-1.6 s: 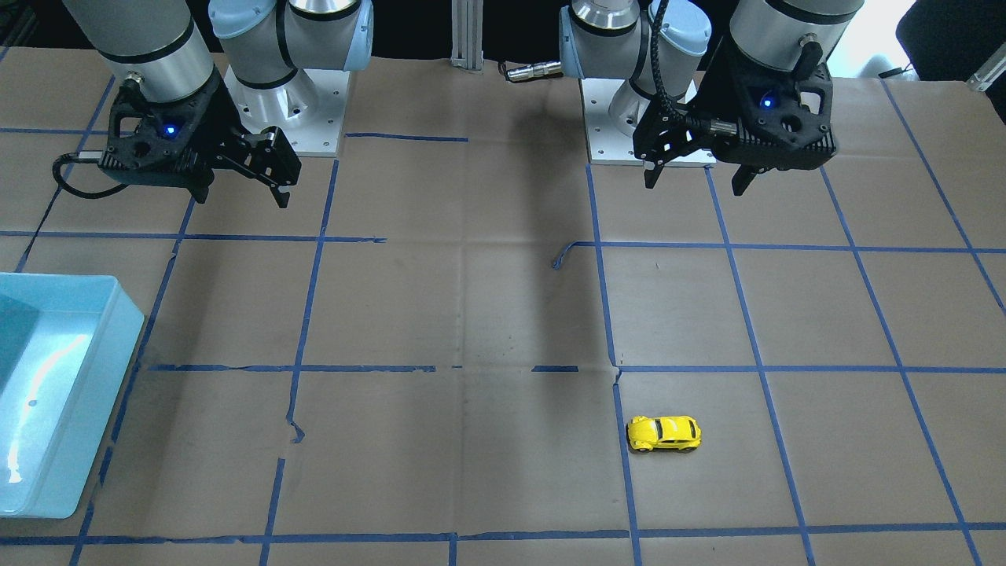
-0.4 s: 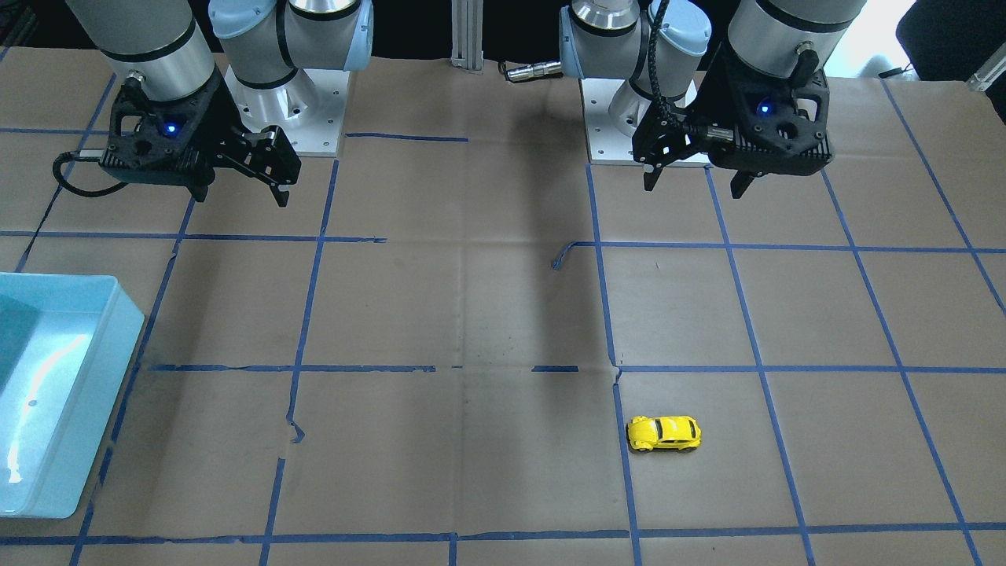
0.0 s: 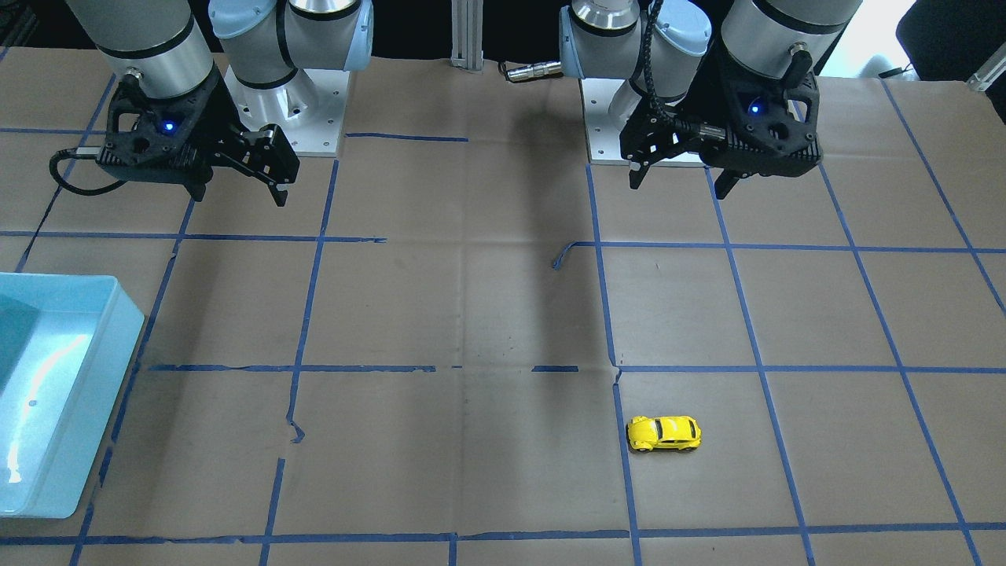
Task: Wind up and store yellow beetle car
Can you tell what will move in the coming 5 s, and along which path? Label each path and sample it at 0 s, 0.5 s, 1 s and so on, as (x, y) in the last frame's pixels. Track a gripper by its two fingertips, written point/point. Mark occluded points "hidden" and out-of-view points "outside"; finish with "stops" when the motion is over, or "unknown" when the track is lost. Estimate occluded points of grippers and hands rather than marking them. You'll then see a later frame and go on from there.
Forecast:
robot's left gripper: (714, 192)/(636, 182) (715, 178)/(637, 168) (719, 167)/(641, 157) (715, 167)/(638, 160) (705, 201)/(631, 181) (680, 291)/(624, 246) (667, 367)/(641, 308) (670, 424)/(664, 364) (677, 448)/(670, 390) (677, 455)/(669, 399) (673, 445)/(669, 417)

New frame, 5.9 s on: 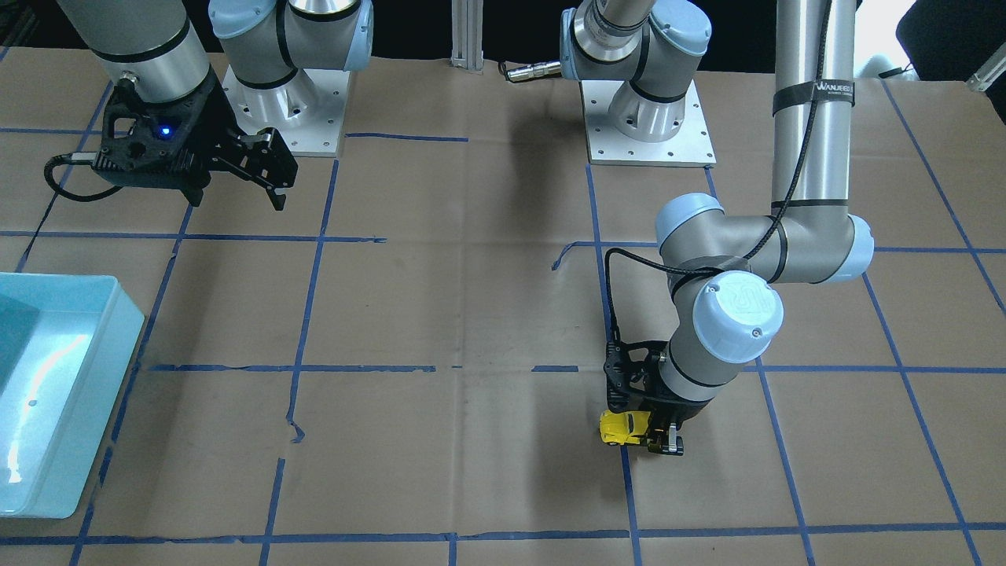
yellow beetle toy car: (637, 429) (643, 430) (649, 431) (658, 431) (669, 432) (678, 433) (686, 433) (693, 434) (697, 434) (699, 434) (669, 434)
robot's left gripper: (645, 441)/(643, 413) (648, 445)/(646, 417) (656, 444)/(653, 417) (660, 444)/(657, 417) (674, 445)/(670, 418) (683, 445)/(679, 418) (687, 446)/(683, 419) (703, 447)/(698, 419) (705, 447)/(701, 419) (713, 446)/(708, 419) (716, 449)/(710, 415)

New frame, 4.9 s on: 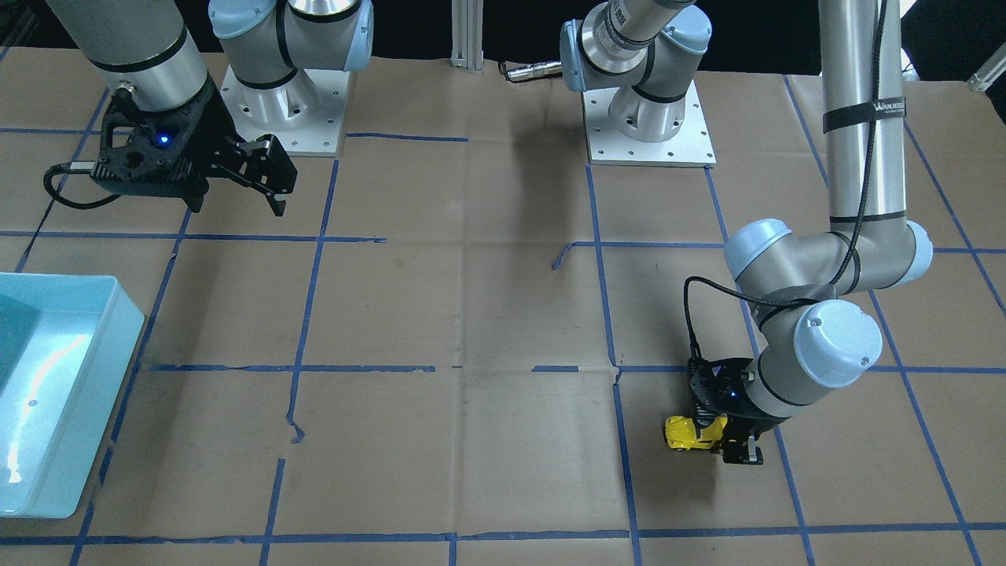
yellow beetle toy car: (701, 434) (562, 434) (423, 435) (300, 436) (285, 436) (269, 437) (258, 437) stops
robot's left gripper: (714, 447)/(710, 418) (719, 441)/(704, 381) (697, 354)/(652, 297) (695, 253)/(626, 213) (707, 211)/(630, 195) (708, 197)/(631, 185) stops
robot's right gripper: (279, 210)/(203, 207) (278, 211)/(202, 207) (276, 212)/(200, 208) (275, 214)/(199, 210) (276, 213)/(200, 213) (275, 206)/(198, 227) (269, 194)/(210, 243) (254, 244)/(216, 308) (256, 325)/(230, 393) (258, 374)/(243, 439) (246, 397)/(236, 460)

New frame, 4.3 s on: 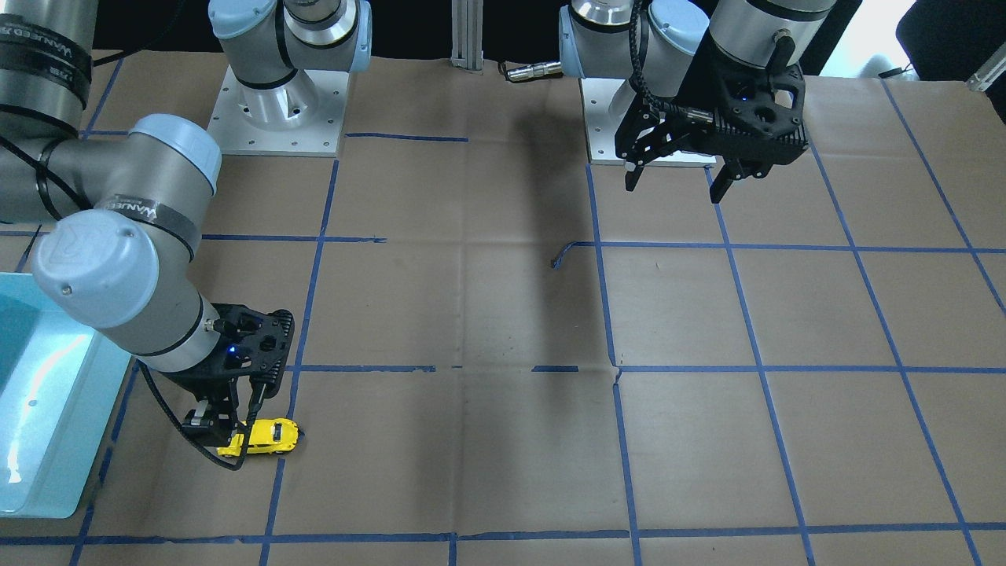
yellow beetle toy car: (258, 437) (258, 437) (258, 437) (257, 437) (252, 438) (238, 436) (129, 402) (19, 360) (6, 366) (11, 379) (14, 378)
robot's right gripper: (260, 357)/(241, 424) (246, 391)/(235, 455) (248, 402)/(240, 465) (259, 405)/(249, 464) (253, 414)/(245, 453) (237, 421)/(229, 451) (120, 383)/(102, 418) outside outside (4, 362)/outside (19, 367)/outside

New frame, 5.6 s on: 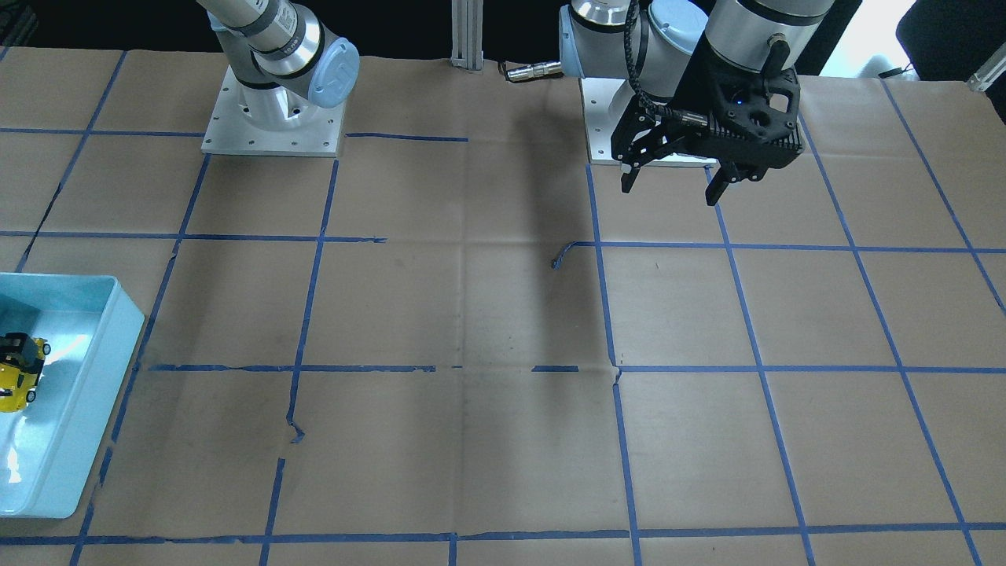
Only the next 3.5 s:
robot's right gripper: (30, 367)/outside (19, 344)/outside (29, 316)/outside (145, 262)/(64, 247) (274, 237)/(194, 222) (303, 231)/(225, 222) (306, 230)/(228, 226) (305, 235)/(227, 231)

